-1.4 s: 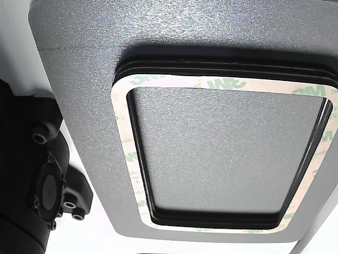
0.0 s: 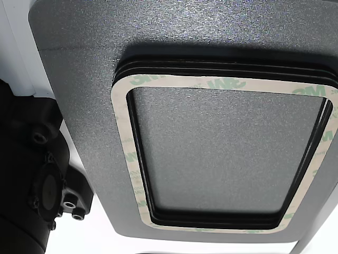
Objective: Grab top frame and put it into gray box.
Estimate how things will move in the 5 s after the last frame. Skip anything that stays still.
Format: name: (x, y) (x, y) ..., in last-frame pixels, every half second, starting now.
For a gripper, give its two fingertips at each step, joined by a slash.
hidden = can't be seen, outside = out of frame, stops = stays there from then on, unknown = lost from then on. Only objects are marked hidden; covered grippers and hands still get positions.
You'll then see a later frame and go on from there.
black gripper: outside outside outside outside (304, 218)/(337, 227) (321, 173)/(337, 181) (315, 157)/(337, 166) (309, 142)/(337, 150) (306, 139)/(337, 148) (307, 137)/(337, 146) (309, 135)/(337, 144)

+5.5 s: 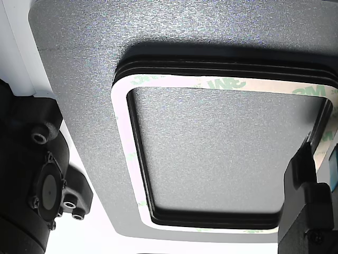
black frame with adhesive backing: (228, 152) (235, 153) (242, 154) (264, 205) (280, 243) hidden hidden hidden hidden hidden hidden
black frame with adhesive backing: (227, 146) (234, 146) (241, 147) stops
black frame with adhesive backing: (227, 141) (233, 141) (240, 141) stops
black gripper: (311, 132)/(337, 142) (318, 136)/(337, 144) (325, 140)/(337, 146) outside outside outside outside outside outside outside outside

